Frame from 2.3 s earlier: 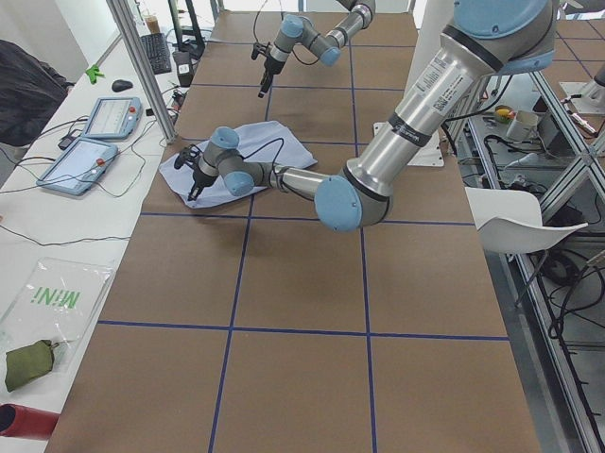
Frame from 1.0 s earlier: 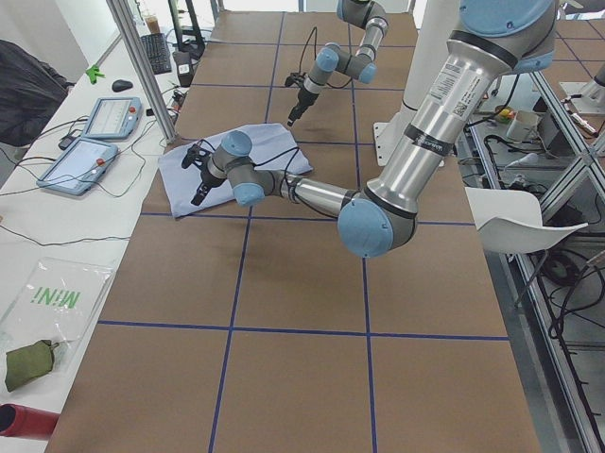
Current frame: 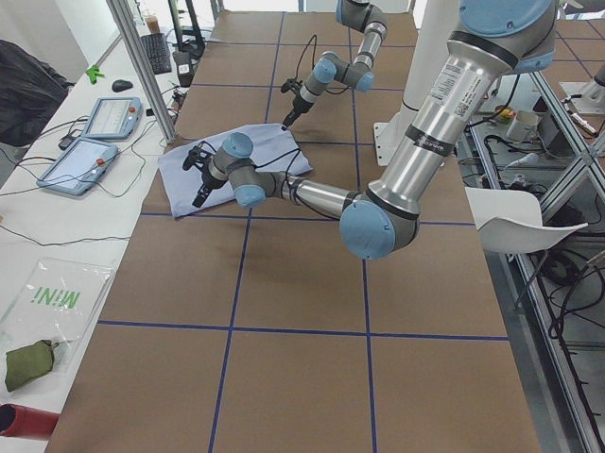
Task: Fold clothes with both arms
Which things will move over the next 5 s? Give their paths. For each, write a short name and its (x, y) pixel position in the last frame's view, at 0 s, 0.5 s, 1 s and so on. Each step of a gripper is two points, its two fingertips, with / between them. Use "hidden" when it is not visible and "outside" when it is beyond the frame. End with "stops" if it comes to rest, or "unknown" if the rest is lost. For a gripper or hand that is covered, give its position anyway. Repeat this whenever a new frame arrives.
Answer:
robot's left gripper: (195, 205)/(206, 186) (196, 205)/(207, 187) (197, 206)/(208, 188) (197, 206)/(208, 188) (197, 206)/(208, 188) (197, 206)/(208, 188) (197, 206)/(208, 187) (201, 200)/(211, 181) (245, 184)/(249, 162) (293, 176)/(289, 154) (305, 170)/(299, 155)

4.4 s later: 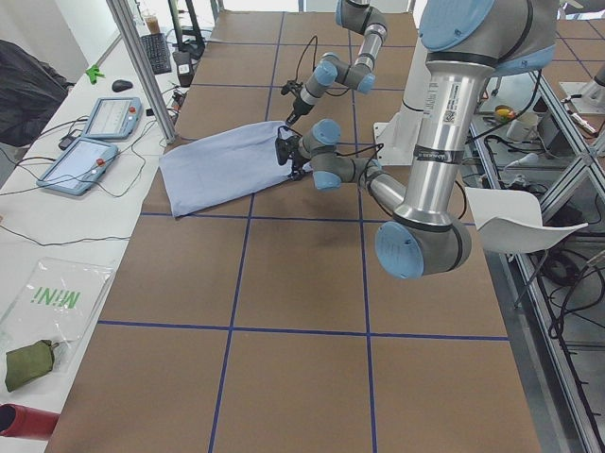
light blue shirt: (233, 167) (233, 167) (233, 167) (241, 163) (256, 155) (272, 147) (279, 144) (276, 146) (274, 148) (266, 151) (258, 153)
robot's left gripper: (288, 176)/(284, 154) (304, 171)/(298, 154) (309, 172)/(303, 159) (309, 173)/(304, 162) (306, 161)/(306, 161) (322, 136)/(322, 136) (345, 116)/(345, 116) (337, 125)/(337, 125) (307, 126)/(307, 125) (276, 131)/(276, 131) (250, 146)/(250, 145)
robot's right gripper: (286, 130)/(286, 130) (286, 129)/(286, 129) (286, 129)/(286, 129) (286, 129)/(286, 129) (289, 126)/(289, 126) (323, 111)/(323, 110) (343, 101)/(343, 101) (331, 104)/(331, 104) (306, 98)/(306, 98) (277, 105)/(277, 105) (257, 116)/(257, 116)

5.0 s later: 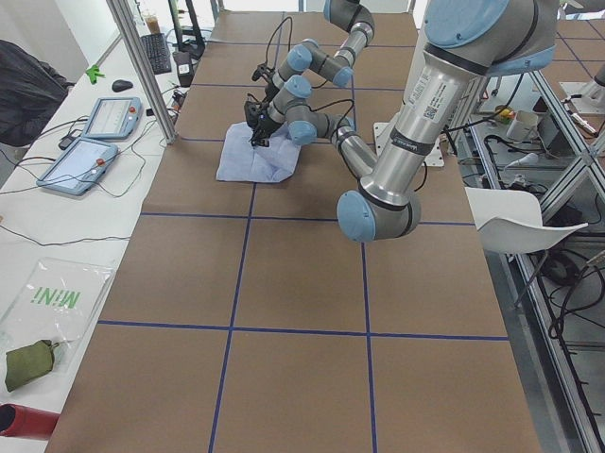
robot's left gripper: (251, 144)/(251, 144) (236, 154)/(236, 154) (223, 160)/(223, 158) (220, 166)/(224, 149) (234, 167)/(242, 148) (249, 186)/(263, 168) (242, 243)/(263, 223) (266, 315)/(282, 284) (280, 337)/(292, 304) (289, 333)/(299, 299) (297, 333)/(304, 298)
robot's right gripper: (258, 116)/(258, 115) (250, 120)/(251, 120) (243, 122)/(244, 121) (235, 115)/(240, 106) (248, 81)/(251, 68) (268, 30)/(265, 18) (294, 3)/outside (319, 5)/outside (320, 9)/(317, 1) stops

